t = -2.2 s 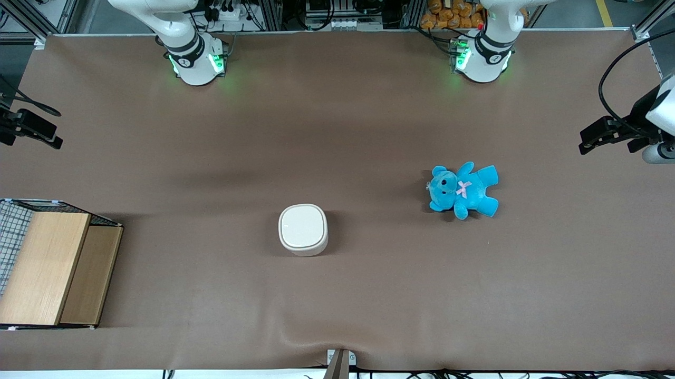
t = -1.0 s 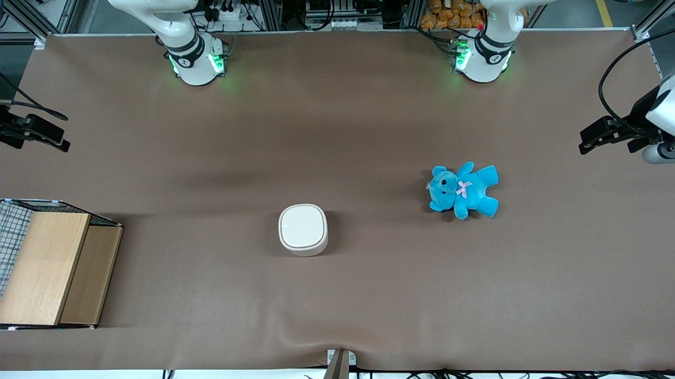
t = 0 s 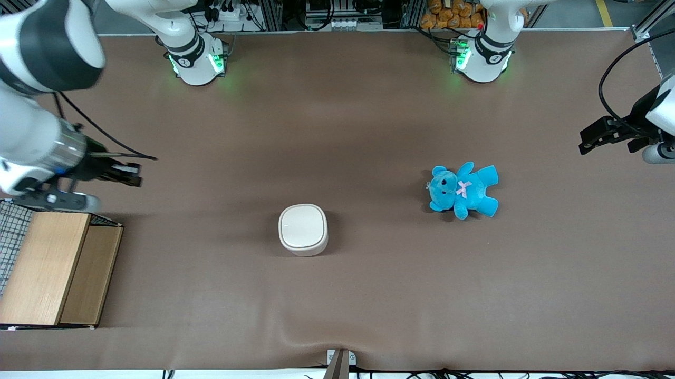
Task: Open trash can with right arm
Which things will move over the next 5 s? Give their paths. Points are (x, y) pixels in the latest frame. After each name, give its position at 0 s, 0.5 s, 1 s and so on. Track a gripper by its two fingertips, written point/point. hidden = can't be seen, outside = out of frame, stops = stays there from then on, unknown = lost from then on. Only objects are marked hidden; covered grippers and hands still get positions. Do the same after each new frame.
gripper: (132, 182)/(140, 183) (202, 203)/(202, 203) (245, 222)/(246, 222) (270, 230)/(270, 230) (279, 229)/(280, 229) (284, 234)/(284, 234) stops

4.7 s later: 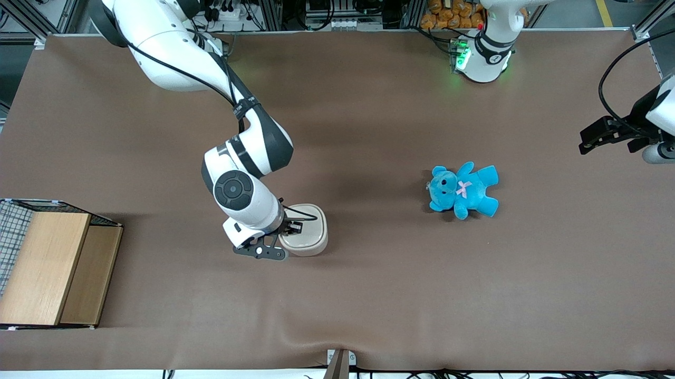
gripper: (286, 233)/(286, 233) (286, 229)/(286, 229) (293, 221)/(293, 221) (304, 213)/(305, 213) (290, 197)/(306, 201) (240, 186)/(272, 197) (179, 192)/(211, 197) (121, 178)/(158, 185) (69, 140)/(111, 147) (60, 126)/(100, 132) (32, 133)/(72, 138)

